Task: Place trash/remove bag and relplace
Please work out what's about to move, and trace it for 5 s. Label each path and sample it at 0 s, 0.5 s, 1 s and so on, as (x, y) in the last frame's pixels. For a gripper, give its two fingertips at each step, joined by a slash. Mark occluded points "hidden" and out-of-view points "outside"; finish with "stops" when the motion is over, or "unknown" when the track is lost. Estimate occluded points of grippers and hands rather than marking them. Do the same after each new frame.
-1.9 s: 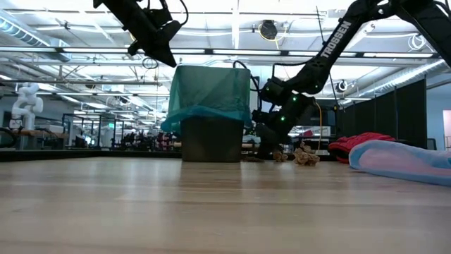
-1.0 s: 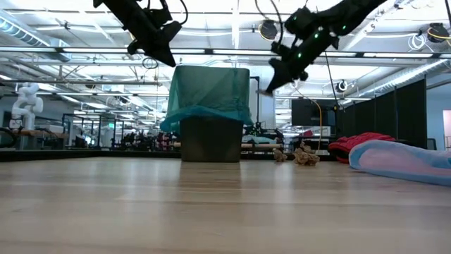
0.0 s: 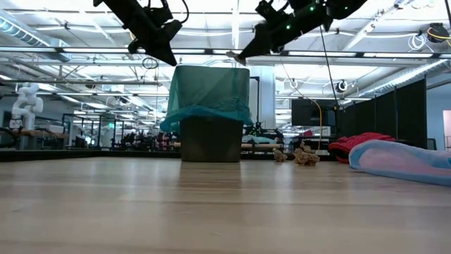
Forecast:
small crumpled brown paper: (280, 156) (280, 156) (280, 156) (280, 156) (280, 156) (276, 124) (271, 84) (267, 43) (241, 45) hidden hidden
robot's right gripper: (240, 57)/(240, 57) (234, 57)/(236, 58) (245, 59)/(249, 59) (282, 101)/(284, 101) (277, 142)/(282, 141) (275, 159)/(280, 156) (276, 142)/(276, 142) (268, 51)/(268, 51) (239, 29)/(240, 29) (218, 56)/(227, 58) (264, 66)/(264, 68)

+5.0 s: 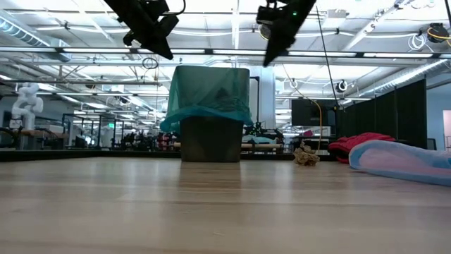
crumpled tan paper wad: (304, 154) (304, 154) (304, 154) (304, 154) (300, 154) (287, 127) (269, 80) (251, 33) (228, 42) hidden hidden
dark plastic trash bin: (211, 114) (211, 114) (211, 114) (210, 114) (203, 113) (199, 113) stops
green trash bag: (209, 97) (209, 97) (209, 97) (208, 97) (202, 97) stops
robot's right gripper: (264, 66)/(264, 68) (302, 106)/(298, 111) (306, 146)/(301, 144) (306, 149)/(305, 148) (309, 172)/(309, 170) (309, 150)/(309, 150) (273, 87)/(273, 87) (245, 43)/(245, 43) (218, 43)/(218, 43) (211, 52)/(214, 53) (218, 50)/(220, 52)

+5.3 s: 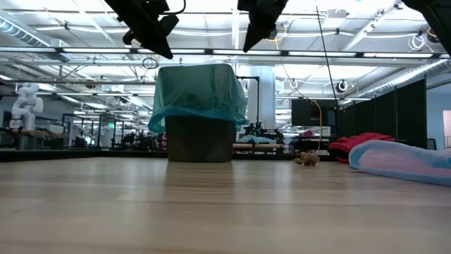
crumpled brown paper: (307, 159) (307, 159) (307, 159) (307, 159) (307, 159) (307, 159) (306, 158) (306, 156) (266, 99) hidden hidden
robot's left gripper: (172, 59)/(172, 59) (170, 61)/(170, 61) (169, 62)/(169, 62) (169, 62)/(169, 62) (169, 63)/(169, 63) (170, 68)/(170, 68) (172, 73)/(172, 73) (174, 67)/(174, 67) (180, 49)/(180, 49) (183, 43)/(183, 43) (183, 43)/(183, 43)
robot's right gripper: (244, 51)/(244, 52) (234, 32)/(234, 32) (231, 39)/(231, 39) (261, 18)/(261, 18) (280, 84)/(280, 84) (300, 107)/(300, 108) (304, 147)/(303, 147) (310, 169)/(309, 168) (268, 114)/(268, 114) (224, 31)/(224, 31) (208, 62)/(213, 63)

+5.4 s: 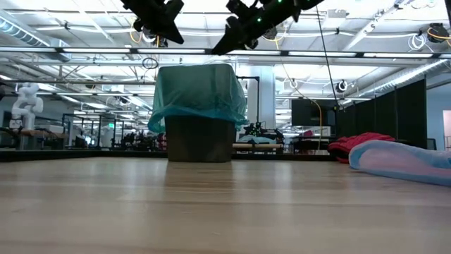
dark plastic trash bin: (199, 113) (199, 113) (199, 113) (203, 109) (215, 103) (228, 96) (232, 92) (225, 92) (217, 93) (213, 93) (213, 93)
green trash bag: (199, 96) (199, 96) (199, 96) (204, 90) (215, 81) (227, 72) (231, 67) (225, 67) (219, 68) (215, 68) (215, 68)
robot's left gripper: (183, 44)/(183, 44) (183, 43)/(183, 43) (183, 43)/(183, 43) (183, 43)/(183, 43) (183, 43)/(183, 43) (184, 42)/(184, 42) (184, 34)/(184, 34) (172, 32)/(172, 32) (163, 8)/(163, 8) (152, 8)/(152, 8) (142, 107)/(142, 107)
robot's right gripper: (213, 53)/(218, 54) (219, 61)/(219, 63) (220, 63)/(220, 65) (221, 79)/(221, 79) (240, 74)/(240, 74) (263, 55)/(263, 55) (272, 34)/(272, 34) (260, 41)/(257, 43) (248, 8)/(242, 16) outside/(261, 8) outside/(282, 0)

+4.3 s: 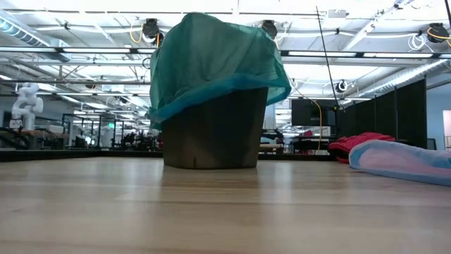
dark plastic trash bin: (213, 93) (213, 93) (213, 93) (213, 93) (213, 95) (214, 97) (214, 97) (214, 97) (202, 87) (197, 82) (197, 81)
green trash bag: (215, 68) (215, 68) (215, 68) (215, 68) (216, 69) (216, 68) (214, 62) (213, 59) (206, 51) (205, 46) (207, 43)
robot's left gripper: outside (139, 78)/(139, 78) (151, 108)/(151, 108) (160, 100)/(162, 109) (163, 117)/(167, 125) (158, 82)/(158, 82) (164, 25)/(164, 25) (162, 10)/(162, 10) outside outside outside
robot's right gripper: outside outside/(281, 7) outside outside outside (295, 14)/(290, 14) (278, 45)/(278, 45) (266, 71)/(266, 71) (259, 43)/(259, 43) (267, 34)/(267, 34) (270, 36)/(270, 36)

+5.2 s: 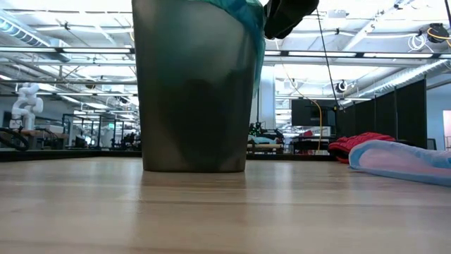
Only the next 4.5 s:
dark plastic trash bin: (196, 80) (196, 80) (196, 80) (196, 80) (195, 81) (193, 84) (185, 81) (180, 79) stops
green trash bag: (207, 42) (207, 42) (207, 42) (207, 42) (207, 43) (205, 44) (198, 40) (195, 36) (198, 34) (201, 33)
robot's right gripper: (270, 36)/(270, 36) (273, 38)/(273, 38) (292, 36)/(292, 36) (284, 1)/(284, 1) (269, 24)/(272, 25) (258, 47)/(259, 47) outside outside outside outside

